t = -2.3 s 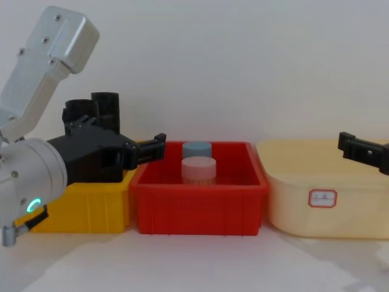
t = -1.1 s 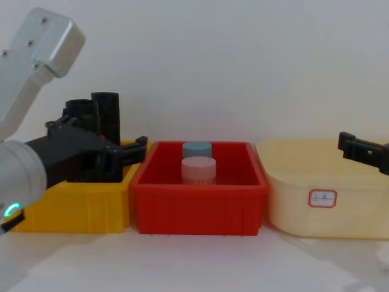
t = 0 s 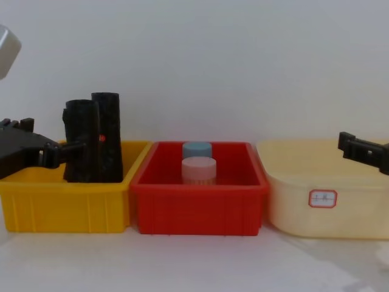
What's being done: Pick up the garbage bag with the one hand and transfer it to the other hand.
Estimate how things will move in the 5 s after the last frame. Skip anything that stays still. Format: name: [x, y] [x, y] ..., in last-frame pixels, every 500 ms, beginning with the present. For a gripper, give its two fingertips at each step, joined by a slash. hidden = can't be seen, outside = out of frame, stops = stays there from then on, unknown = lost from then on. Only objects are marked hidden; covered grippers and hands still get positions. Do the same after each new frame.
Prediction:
black garbage bag roll: [83, 158] [83, 158] [83, 158] [84, 156] [89, 126] [115, 85] [157, 55] [208, 55] [259, 54] [278, 55] [276, 57]
robot's left gripper: [36, 121]/[86, 140] [55, 126]/[101, 141] [70, 120]/[113, 133] [83, 115]/[111, 124] [92, 86]/[109, 92] [118, 27]/[135, 33] outside outside outside outside outside
robot's right gripper: [337, 138]/outside [337, 138]/outside [337, 138]/outside [337, 138]/outside [337, 138]/outside [337, 138]/outside [337, 138]/outside [337, 138]/outside [337, 138]/outside [337, 138]/outside [333, 132]/[388, 122]

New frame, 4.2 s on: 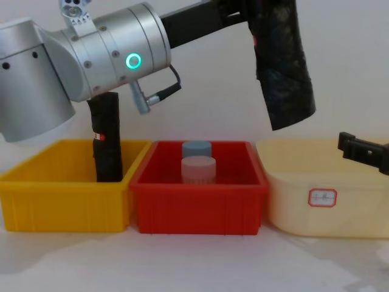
black garbage bag roll: [279, 54] [277, 56] [275, 58] [274, 60] [274, 60] [274, 60] [274, 60] [274, 59] [277, 57] [281, 56] [317, 58]
robot's left gripper: outside outside outside outside outside outside outside outside outside outside [259, 2]/outside
robot's right gripper: [337, 138]/outside [337, 138]/outside [325, 125]/[378, 113] [293, 113]/[343, 92] [269, 96]/[318, 72] [261, 91]/[308, 64] [248, 95]/[293, 69] [244, 94]/[281, 74] [253, 90]/[277, 79] [257, 89]/[282, 78] [297, 91]/[321, 82]

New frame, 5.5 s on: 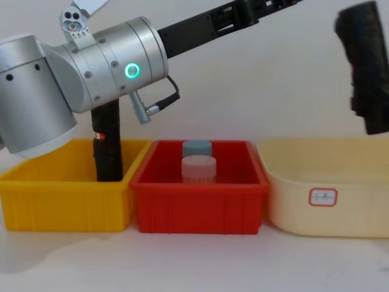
black garbage bag roll: [370, 68] [388, 163] [388, 177] stops
toothpick jar with pink lid: [199, 184] [199, 184] [199, 184] [199, 184] [199, 184] [199, 184] [199, 184] [200, 183] [201, 182] [203, 181] [215, 167]
robot's left gripper: [259, 2]/outside [259, 2]/outside [258, 2]/outside outside outside outside outside outside stops
robot's right gripper: [351, 101]/[376, 94] [381, 118]/outside [363, 116]/outside [308, 104]/[347, 87] [240, 108]/[277, 93] [201, 131]/[237, 113] [180, 160]/[214, 136] [177, 167]/[208, 142] [177, 173]/[207, 148] [182, 176]/[203, 158] [192, 157]/[214, 140]

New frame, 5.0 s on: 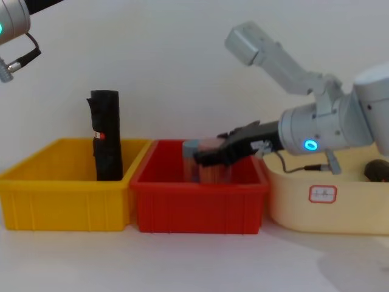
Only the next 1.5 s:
toothpick jar with pink lid: [215, 167] [251, 111] [273, 139] [295, 167]
robot's right gripper: [192, 157]/[214, 140] [230, 98]/[254, 83] [280, 111]/[306, 96] [295, 132]/[330, 112]

